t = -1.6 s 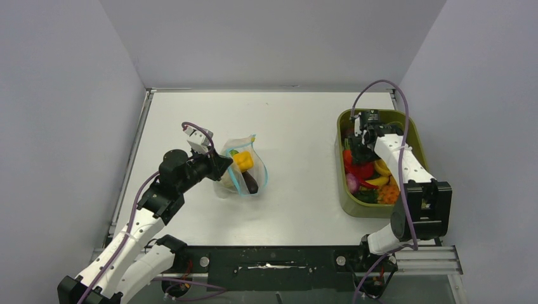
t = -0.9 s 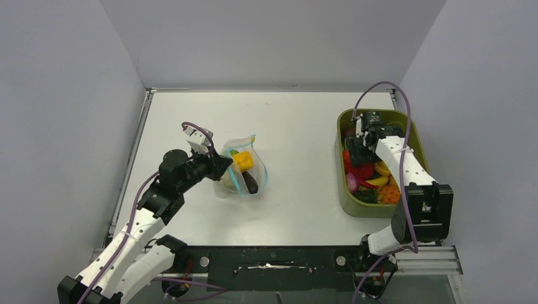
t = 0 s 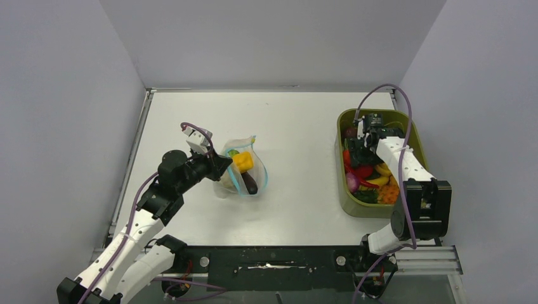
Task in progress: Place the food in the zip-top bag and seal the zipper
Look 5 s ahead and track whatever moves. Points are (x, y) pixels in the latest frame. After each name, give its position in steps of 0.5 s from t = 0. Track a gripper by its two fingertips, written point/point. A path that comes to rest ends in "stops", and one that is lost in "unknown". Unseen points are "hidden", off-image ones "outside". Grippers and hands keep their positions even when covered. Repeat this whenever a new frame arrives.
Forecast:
right gripper: (352, 165)/(365, 166) (352, 160)/(364, 161) (352, 154)/(364, 156) (352, 157)/(364, 159) (351, 161)/(363, 163) (349, 163)/(362, 165) (348, 164)/(360, 166) (347, 166)/(359, 168) (346, 169)/(357, 170) (348, 167)/(357, 166) (355, 161)/(364, 160)

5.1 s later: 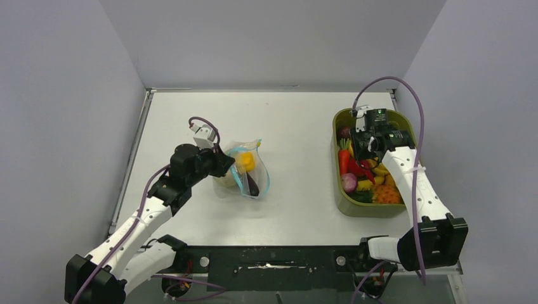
red chili pepper: (364, 170) (329, 156) (294, 143) (271, 141) (264, 153) (258, 164) (259, 168) (260, 171) (257, 172) (255, 176) (254, 177)
pale green cabbage: (227, 180) (227, 178) (226, 177) (228, 176) (233, 176) (237, 175) (239, 180) (238, 181) stops
left gripper: (235, 159)/(235, 161) (237, 157)/(236, 159) (238, 155)/(237, 157) (240, 153)/(239, 155) (242, 151)/(241, 154) (245, 149)/(244, 152) (245, 149)/(244, 152) (243, 152)/(242, 154) (236, 153)/(235, 155) stops
right gripper: (356, 160)/(365, 159) (322, 151)/(329, 148) (287, 141)/(294, 136) (264, 140)/(271, 135) (258, 152)/(266, 147) (253, 162)/(261, 158) (256, 174)/(267, 181) (268, 157)/(276, 171) (312, 139)/(313, 151) (347, 137)/(355, 142) (355, 138)/(367, 141)

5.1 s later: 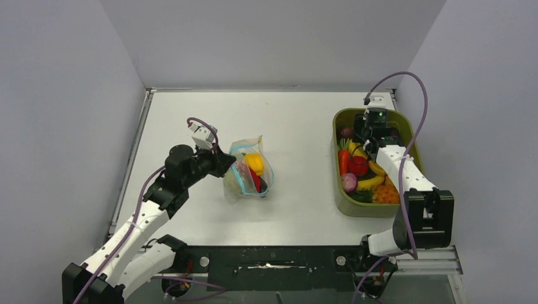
right gripper: (355, 138)/(367, 141) (351, 137)/(365, 144) (348, 138)/(361, 145) (345, 139)/(358, 145) (344, 141)/(357, 145) (344, 141)/(355, 145) (344, 141)/(355, 144) (343, 138)/(354, 142) (330, 133)/(341, 137) (303, 136)/(314, 143) (275, 147)/(286, 156)

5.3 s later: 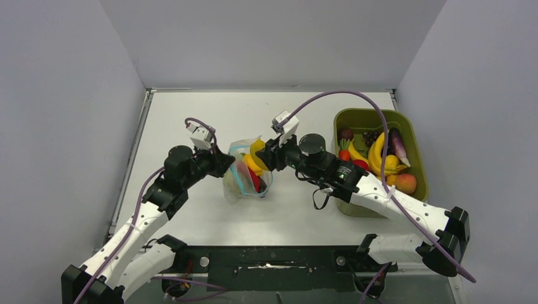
yellow starfruit: (260, 155) (252, 163) (256, 169) stops
right gripper: (256, 154)/(268, 165) (247, 160)/(260, 173) (247, 162)/(260, 176) (253, 154)/(264, 168) (291, 133)/(294, 147) (338, 125)/(340, 137) (353, 126)/(354, 139) (349, 127)/(350, 140) (346, 128)/(348, 141) stops

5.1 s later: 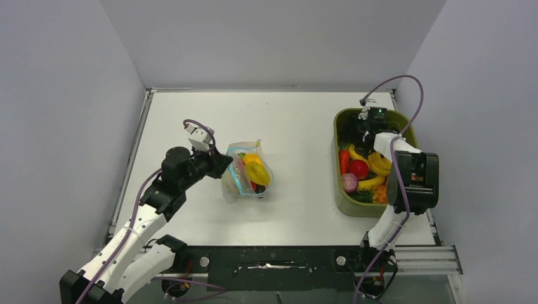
clear zip-top bag with blue zipper: (247, 171) (247, 171) (247, 171) (247, 171) (247, 171) (246, 172) (245, 172) (246, 174) (247, 177) (248, 184) (250, 191)
red chili pepper: (250, 178) (250, 178) (250, 178) (250, 178) (250, 178) (249, 177) (246, 176) (246, 176) (247, 177) (249, 185) (252, 193)
yellow starfruit: (258, 172) (258, 172) (258, 172) (258, 172) (258, 172) (257, 172) (255, 173) (256, 175) (257, 178) (260, 185) (264, 191)
dark red round fruit: hidden hidden hidden hidden (269, 145) hidden hidden hidden (263, 192) (265, 200) (267, 208)
yellow bell pepper: (252, 163) (252, 163) (252, 163) (252, 163) (252, 163) (250, 162) (246, 160) (248, 162) (251, 165) (255, 173) (259, 181)
pale green cabbage: (234, 183) (234, 183) (234, 183) (234, 183) (234, 183) (233, 183) (232, 184) (232, 185) (233, 185) (234, 191) (235, 197)
left gripper: (233, 157)/(232, 160) (233, 157)/(232, 160) (233, 157)/(232, 160) (233, 157)/(232, 160) (234, 158)/(233, 160) (235, 159)/(234, 162) (235, 159)/(234, 162) (237, 162)/(236, 164) (239, 164)/(238, 167) (243, 167)/(242, 170) (246, 170)/(245, 172)
right gripper: (346, 129)/(348, 140) (350, 125)/(351, 137) (343, 125)/(344, 137) (315, 133)/(321, 139) (273, 150)/(285, 143) (252, 163)/(267, 162) (243, 168)/(260, 184) (255, 164)/(272, 182) (272, 159)/(288, 175) (275, 165)/(285, 180) (273, 172)/(277, 186)

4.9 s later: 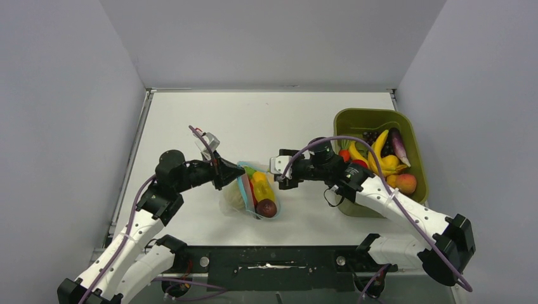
clear zip-top bag with blue zipper: (250, 191) (250, 190) (248, 189) (256, 178) (264, 167) (261, 163) (258, 160) (261, 165) (265, 167) (268, 169) (266, 172)
red chili pepper: (251, 193) (252, 192) (251, 189) (256, 184) (261, 179) (256, 174) (251, 170) (251, 173) (252, 176) stops
yellow starfruit: (263, 191) (263, 190) (261, 189) (260, 176) (260, 163) (254, 160) (248, 156) (256, 161) (259, 163) (261, 165) (261, 167)
dark red round fruit: (266, 208) (266, 207) (262, 207) (264, 191) (266, 175) (262, 167) (257, 158) (258, 165) (259, 167) stops
yellow bell pepper: (259, 181) (259, 180) (257, 179) (268, 174) (280, 168) (275, 170) (271, 172) (277, 176) (278, 180) stops
dark purple eggplant: hidden hidden hidden hidden (257, 187) (254, 180) (251, 173) (255, 179) (256, 181) stops
left gripper: (245, 170)/(245, 172) (246, 170)/(245, 173) (245, 170)/(244, 172) (242, 173)/(241, 176) (240, 177)/(238, 180) (233, 161)/(232, 165) (227, 145)/(226, 148) (228, 148)/(228, 154) (237, 140)/(241, 154) (250, 136)/(257, 155) (267, 141)/(270, 157)
right gripper: (276, 172)/(279, 186) (269, 172)/(274, 184) (268, 171)/(271, 177) (274, 159)/(276, 164) (280, 147)/(281, 150) (284, 148)/(285, 151) (289, 149)/(289, 152) (287, 155)/(287, 158) (286, 157)/(286, 159) (285, 158)/(286, 161) (283, 160)/(284, 163)

